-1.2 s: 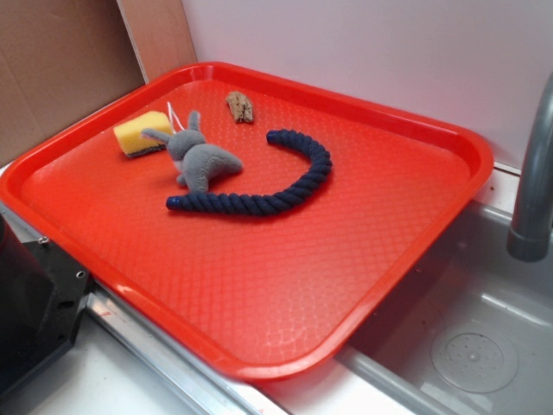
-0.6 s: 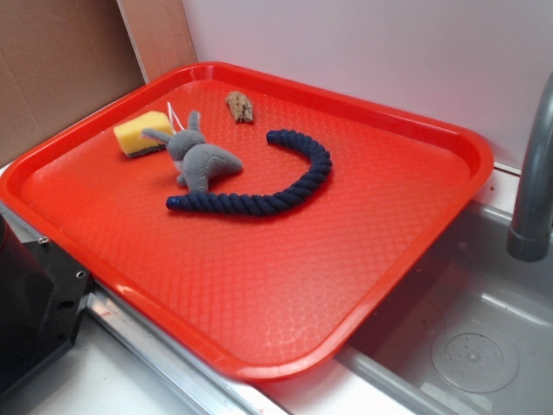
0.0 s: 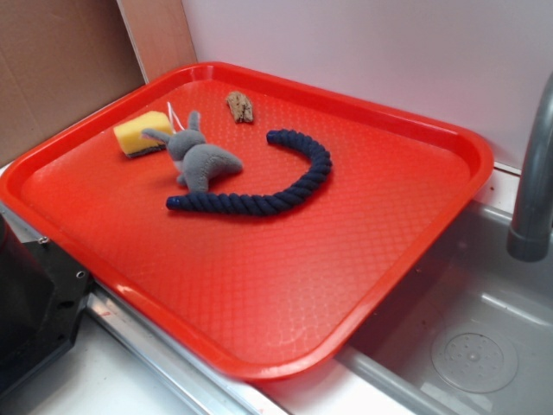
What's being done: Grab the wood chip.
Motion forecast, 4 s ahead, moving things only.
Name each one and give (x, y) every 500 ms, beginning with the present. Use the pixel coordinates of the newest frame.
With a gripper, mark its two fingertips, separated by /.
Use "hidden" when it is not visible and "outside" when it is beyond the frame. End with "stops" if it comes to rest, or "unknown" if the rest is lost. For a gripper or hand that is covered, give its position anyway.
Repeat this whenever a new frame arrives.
brown wood chip: (240, 107) (240, 107) (240, 107) (240, 107) (239, 107) (238, 111) (236, 114) (212, 58) (197, 25)
robot's right gripper: (85, 4)/outside (152, 33)/(216, 9) (183, 72)/(239, 51) (208, 110)/(259, 89) (220, 123)/(269, 107) (236, 119)/(267, 109) (233, 125)/(263, 117) (213, 78)/(245, 70) (195, 22)/(233, 18)

